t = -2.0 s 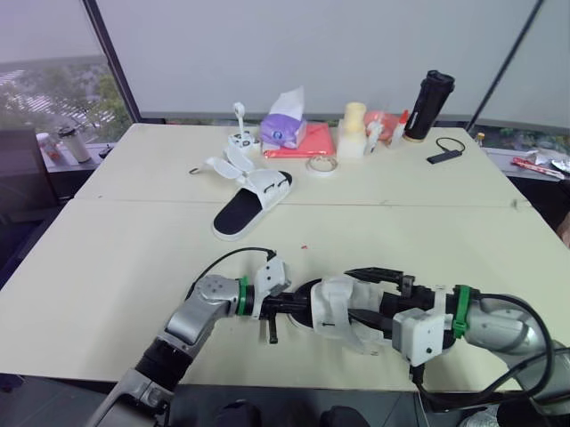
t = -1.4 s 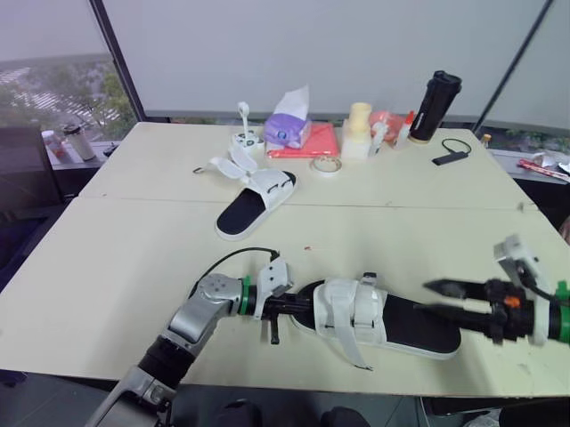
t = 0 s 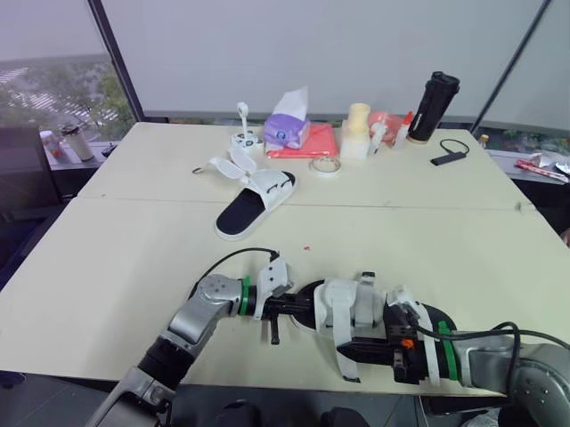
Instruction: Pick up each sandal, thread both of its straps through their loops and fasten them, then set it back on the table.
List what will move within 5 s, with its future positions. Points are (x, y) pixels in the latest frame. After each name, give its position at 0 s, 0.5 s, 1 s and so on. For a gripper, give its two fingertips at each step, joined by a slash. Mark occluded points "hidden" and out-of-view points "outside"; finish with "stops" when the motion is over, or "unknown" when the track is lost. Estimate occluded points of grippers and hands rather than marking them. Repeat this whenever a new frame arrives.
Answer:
right gripper: (336, 349)/(338, 345) (330, 269)/(331, 266) (329, 288)/(331, 286) (328, 295)/(331, 292) (328, 302)/(331, 298) (330, 302)/(333, 300) (328, 304)/(330, 302) (330, 304)/(333, 302) (333, 318)/(336, 316) (351, 353)/(358, 333) (351, 374)/(364, 344)

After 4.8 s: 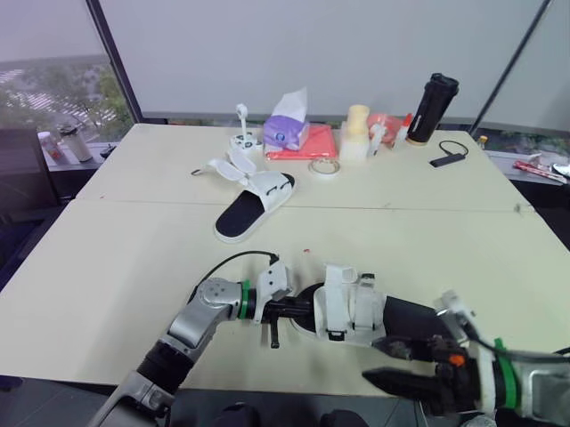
right gripper: (362, 374)/(371, 343) (335, 375)/(352, 344) (327, 366)/(343, 338) (327, 347)/(336, 336) (327, 379)/(330, 376) (321, 387)/(324, 383) (322, 310)/(324, 306) (338, 279)/(345, 260) (340, 311)/(351, 267) (313, 336)/(314, 289) (320, 320)/(322, 294)

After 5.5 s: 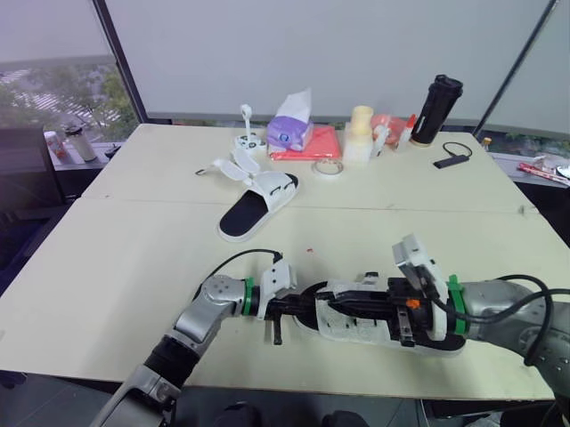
white sandal with black insole: (377, 318) (376, 315) (376, 313) (377, 312) (378, 312) (378, 311) (377, 309) (379, 299) (392, 255) (408, 219) (429, 218)
white sandal with black insole: (257, 203) (257, 203) (257, 203) (259, 203) (260, 203) (260, 201) (258, 198) (256, 196) (254, 195) (251, 194) (245, 194)
left gripper: (329, 305)/(329, 310) (329, 304)/(329, 309) (330, 304)/(330, 308) (332, 303)/(332, 308) (333, 303)/(333, 308) (320, 300)/(320, 304) (297, 294)/(297, 298) (278, 291)/(278, 294) (281, 295)/(281, 299) (287, 294)/(287, 297) (301, 273)/(301, 277)
right gripper: (327, 303)/(329, 299) (333, 286)/(335, 283) (339, 269)/(341, 267) (341, 269)/(343, 267) (341, 273)/(343, 271) (351, 283)/(354, 281) (368, 297)/(371, 295) (383, 298)/(385, 295) (385, 243)/(388, 240) (394, 195)/(398, 193) (425, 180)/(429, 179)

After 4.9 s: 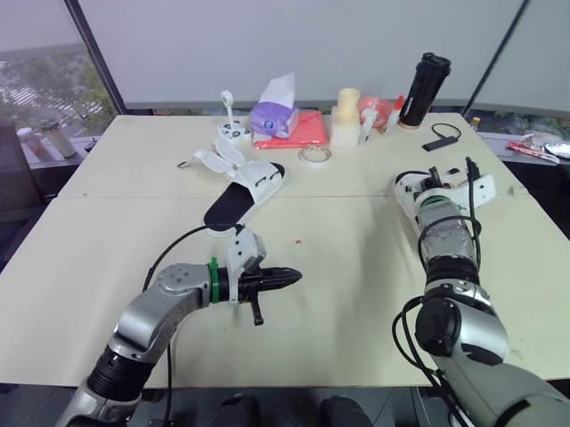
white sandal with black insole: (245, 194) (245, 194) (245, 194) (246, 194) (250, 194) (250, 194) (250, 194) (250, 194) (253, 197) (267, 203) (293, 224)
left gripper: (301, 273)/(301, 277) (303, 275)/(303, 278) (261, 220)/(269, 229) (236, 182)/(250, 196) (236, 167)/(252, 186) (252, 170)/(260, 179) (248, 177)/(252, 179) (248, 177)/(252, 179) (251, 180)/(254, 182) (264, 185)/(266, 188) (286, 206)/(286, 210)
right gripper: (425, 181)/(428, 180) (424, 179)/(431, 177) (367, 210)/(388, 205) (329, 223)/(360, 216) (319, 210)/(352, 201) (322, 204)/(357, 197) (326, 203)/(362, 198) (327, 204)/(362, 198) (327, 208)/(362, 203) (336, 220)/(371, 212) (356, 236)/(391, 225)

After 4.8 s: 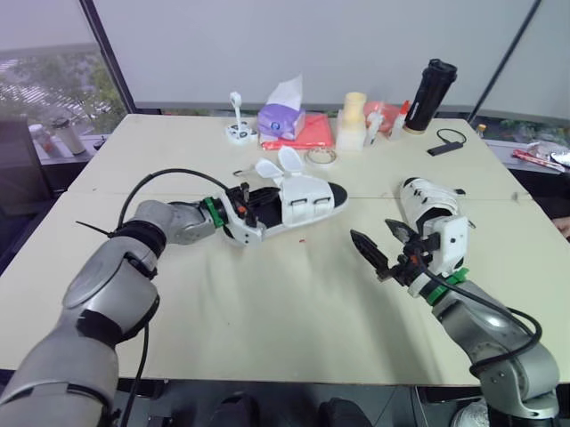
white sandal with black insole: (434, 225) (434, 225) (434, 225) (430, 224) (427, 223) (430, 225) (431, 225) (427, 225) (416, 224) stops
white sandal with black insole: (286, 206) (305, 250) (305, 281) (302, 284) (298, 286) (300, 287) (301, 287) (298, 287) (290, 287) stops
left gripper: (279, 189)/(280, 192) (297, 233)/(297, 237) (300, 262)/(300, 265) (279, 245)/(288, 260) (258, 229)/(277, 255) (247, 222)/(267, 242) (251, 220)/(270, 237) (264, 226)/(281, 237) (287, 213)/(290, 216) (294, 213)/(299, 214) (295, 215)/(298, 218)
right gripper: (350, 230)/(385, 220) (366, 246)/(401, 233) (362, 259)/(393, 244) (358, 244)/(381, 233) (353, 230)/(369, 223) (360, 274)/(365, 270) (357, 293)/(359, 289) (348, 301)/(349, 296) (336, 302)/(337, 298) stops

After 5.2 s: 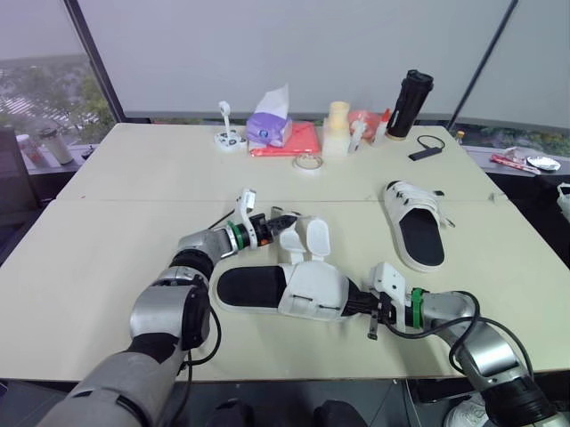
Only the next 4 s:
white sandal with black insole: (416, 224) (416, 224) (416, 227) (413, 227) (412, 228) (409, 228) (405, 228) stops
white sandal with black insole: (290, 287) (290, 287) (292, 289) (290, 290) (289, 290) (286, 291) (283, 293) stops
left gripper: (296, 216)/(297, 219) (305, 216)/(306, 220) (309, 269)/(308, 273) (303, 249)/(302, 252) (298, 233)/(296, 250) (272, 227)/(277, 260) (252, 238)/(264, 277) (264, 264)/(272, 301) (276, 289)/(281, 325)

